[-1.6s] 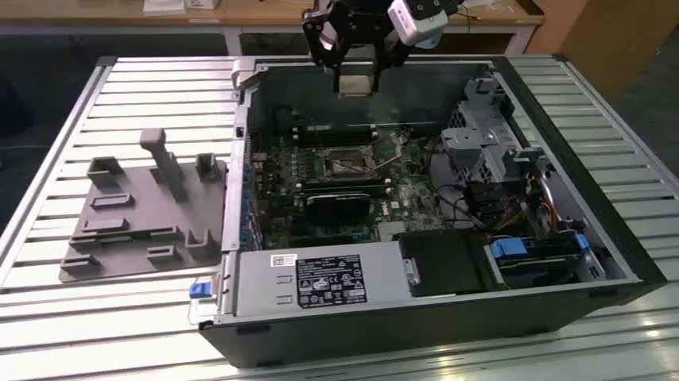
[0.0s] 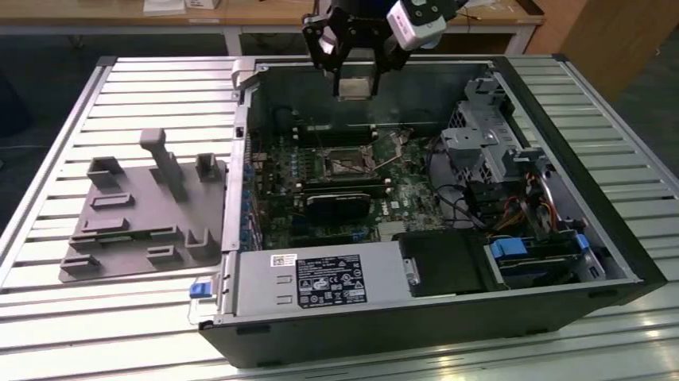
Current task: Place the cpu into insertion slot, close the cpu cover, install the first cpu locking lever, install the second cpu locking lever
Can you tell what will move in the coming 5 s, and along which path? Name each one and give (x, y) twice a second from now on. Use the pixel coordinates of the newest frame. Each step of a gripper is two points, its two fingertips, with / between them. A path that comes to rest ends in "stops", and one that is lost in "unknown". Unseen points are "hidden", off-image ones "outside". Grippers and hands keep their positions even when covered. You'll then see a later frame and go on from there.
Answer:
silver cpu chip: (354, 89) (354, 93) (354, 97) (353, 101) (352, 105) (352, 107) (352, 110) (353, 112) (353, 114) stops
gripper: (369, 100)/(338, 100) (368, 104)/(338, 104) (368, 108)/(338, 108) (367, 111)/(337, 111) (367, 115)/(337, 115) (366, 118)/(337, 118) (366, 120)/(337, 120) (366, 123)/(337, 122) (367, 125)/(338, 123) stops

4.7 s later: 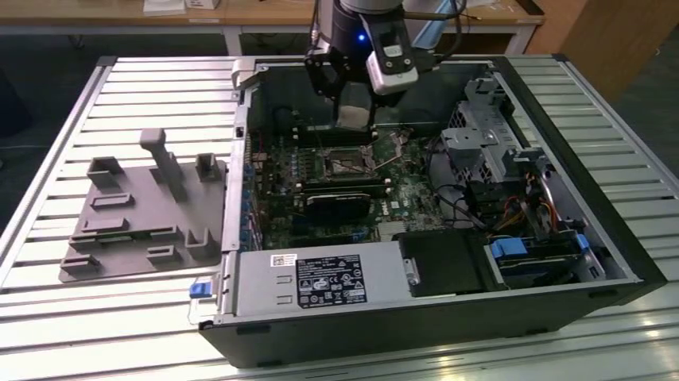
silver cpu chip: (353, 117) (353, 119) (353, 121) (353, 122) (353, 124) (353, 126) (353, 128) (353, 130) stops
gripper: (368, 128)/(339, 123) (368, 130)/(340, 123) (368, 132)/(341, 124) (368, 134)/(342, 124) (368, 137)/(344, 125) (368, 139)/(345, 126) (368, 142)/(346, 128) (367, 145)/(348, 130) stops

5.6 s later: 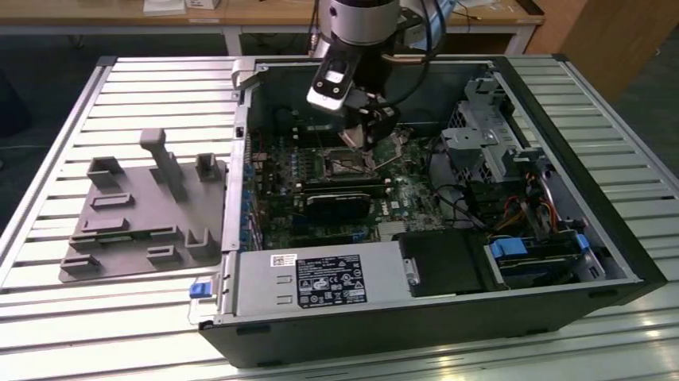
silver cpu chip: (354, 137) (355, 139) (356, 140) (357, 142) (357, 144) (358, 146) (358, 148) stops
gripper: (367, 153)/(353, 135) (366, 156)/(354, 137) (366, 158)/(355, 139) (364, 160)/(357, 141) (363, 163)/(358, 142) (362, 165)/(358, 145) stops

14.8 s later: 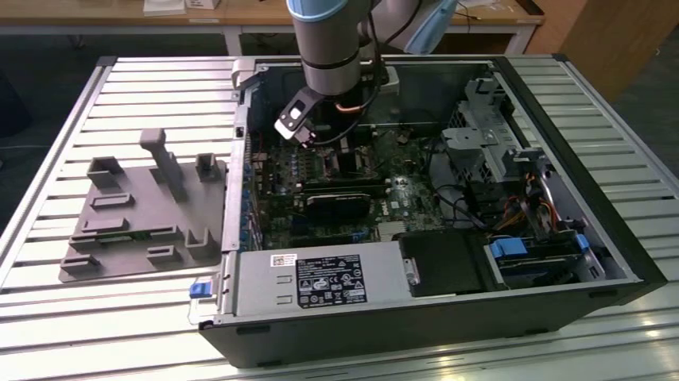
gripper: (347, 177)/(344, 156) (348, 175)/(344, 154) (348, 172)/(345, 151) (348, 172)/(345, 150) (348, 171)/(345, 151) (347, 168)/(346, 156) (347, 163)/(346, 160) (346, 162)/(346, 162) (346, 162)/(346, 162) stops

